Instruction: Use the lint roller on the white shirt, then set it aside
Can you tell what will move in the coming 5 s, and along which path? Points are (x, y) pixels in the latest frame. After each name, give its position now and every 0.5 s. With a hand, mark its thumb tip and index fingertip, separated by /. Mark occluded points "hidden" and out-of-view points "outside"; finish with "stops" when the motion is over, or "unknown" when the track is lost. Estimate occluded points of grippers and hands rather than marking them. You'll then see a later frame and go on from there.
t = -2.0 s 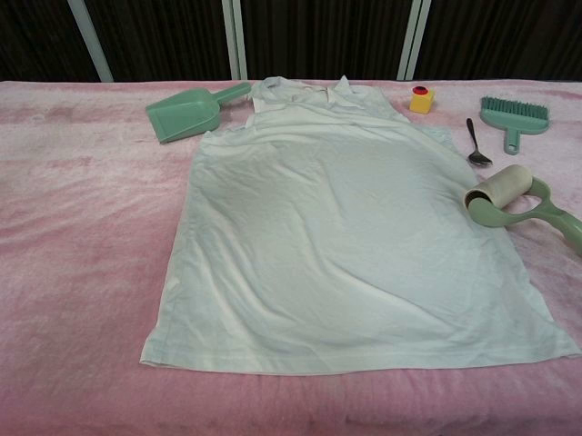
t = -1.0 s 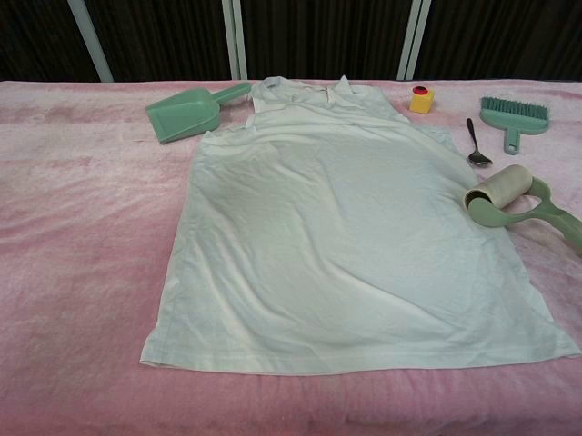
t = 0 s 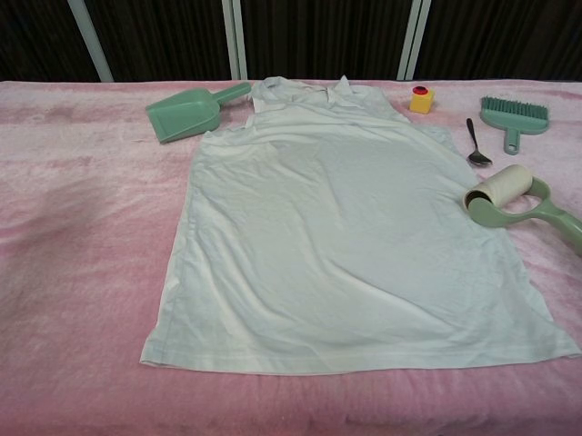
green lint roller: (522, 203) (522, 203) (522, 203) (522, 203) (521, 203) (519, 203) (525, 188) (513, 160) (470, 160) (434, 185) (399, 190)
right robot hand: outside outside (575, 236)/(580, 206) (561, 230)/(570, 208) (555, 227)/(565, 212) (551, 228)/(563, 214) (549, 207)/(562, 193) (534, 170)/(545, 155) (487, 165)/(491, 148) (446, 188)/(447, 171) (409, 191)/(411, 175)

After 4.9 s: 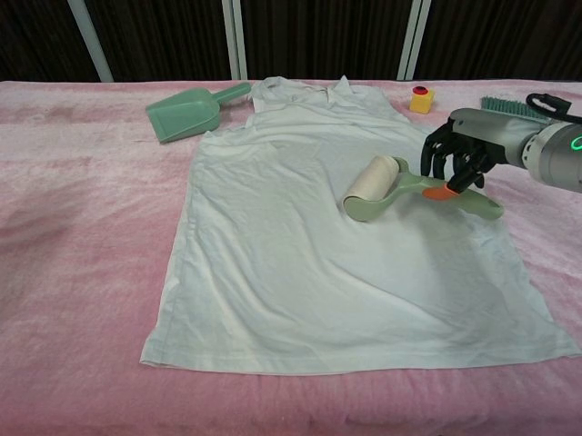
green lint roller: (413, 191) (361, 186) (328, 187) (331, 190) (395, 200) (482, 210) (441, 211) (374, 203) (358, 199) (436, 203) (509, 197)
right robot hand: (423, 193)/(425, 176) (371, 186)/(374, 171) (337, 189)/(341, 173) (341, 192)/(343, 176) (406, 200)/(406, 183) (493, 209)/(492, 192) (454, 215)/(451, 197) (386, 210)/(386, 192) (371, 208)/(371, 189) (450, 211)/(446, 191) (525, 204)/(521, 184)

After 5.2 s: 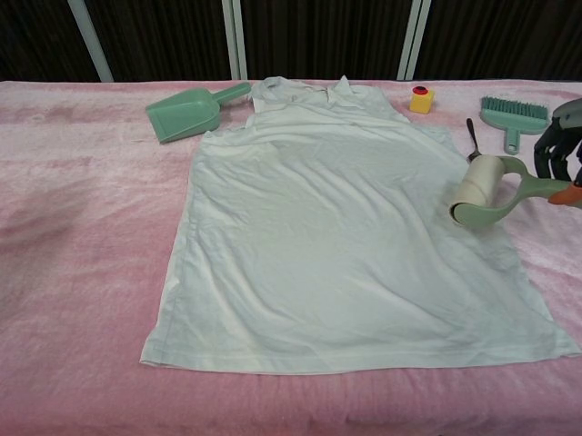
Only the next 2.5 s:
green lint roller: (531, 193) (571, 134) (574, 155) (566, 181) (569, 193) (570, 193)
right robot hand: (548, 200)/(545, 179) (580, 146)/(580, 124) outside outside (580, 203)/(580, 185) outside

